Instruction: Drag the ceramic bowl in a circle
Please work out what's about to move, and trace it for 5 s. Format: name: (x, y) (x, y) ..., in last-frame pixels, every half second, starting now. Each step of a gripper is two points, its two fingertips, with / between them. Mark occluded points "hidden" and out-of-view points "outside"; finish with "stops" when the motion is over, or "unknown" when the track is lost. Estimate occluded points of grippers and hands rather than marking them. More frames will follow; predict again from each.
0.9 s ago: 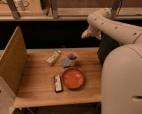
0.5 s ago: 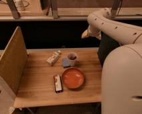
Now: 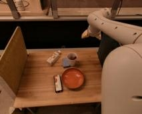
robot's right gripper: (83, 39)/(98, 39) (83, 39)/(98, 39) (83, 39)/(98, 39) (81, 40)/(96, 40) (84, 54)/(100, 55) (84, 60)/(101, 60) (75, 67)/(89, 67) (74, 71)/(88, 70) (74, 72)/(88, 70) (75, 74)/(88, 72) (74, 77)/(84, 75)

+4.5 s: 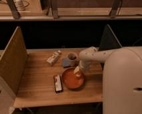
orange ceramic bowl: (73, 79) (71, 79) (70, 79) (70, 75) (69, 72) (65, 74) (69, 78) (73, 76) (67, 76) (65, 79) (72, 78)
black and white snack bar: (58, 84) (57, 84) (56, 84) (56, 84) (56, 84) (54, 85) (53, 85) (53, 85) (53, 86) (51, 87) (51, 87)
robot's right gripper: (75, 74)/(88, 72) (74, 77)/(84, 75) (77, 73)/(80, 73) (79, 72)/(80, 72) (80, 68)/(80, 68) (74, 71)/(75, 71) (79, 75)/(79, 75) (85, 74)/(86, 74) (75, 71)/(76, 71) (74, 76)/(75, 76) (83, 75)/(84, 75)

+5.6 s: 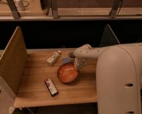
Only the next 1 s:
orange ceramic bowl: (68, 73) (69, 75) (71, 77)
robot's right gripper: (78, 71)/(79, 70) (74, 73)/(76, 72) (76, 75)/(86, 73)

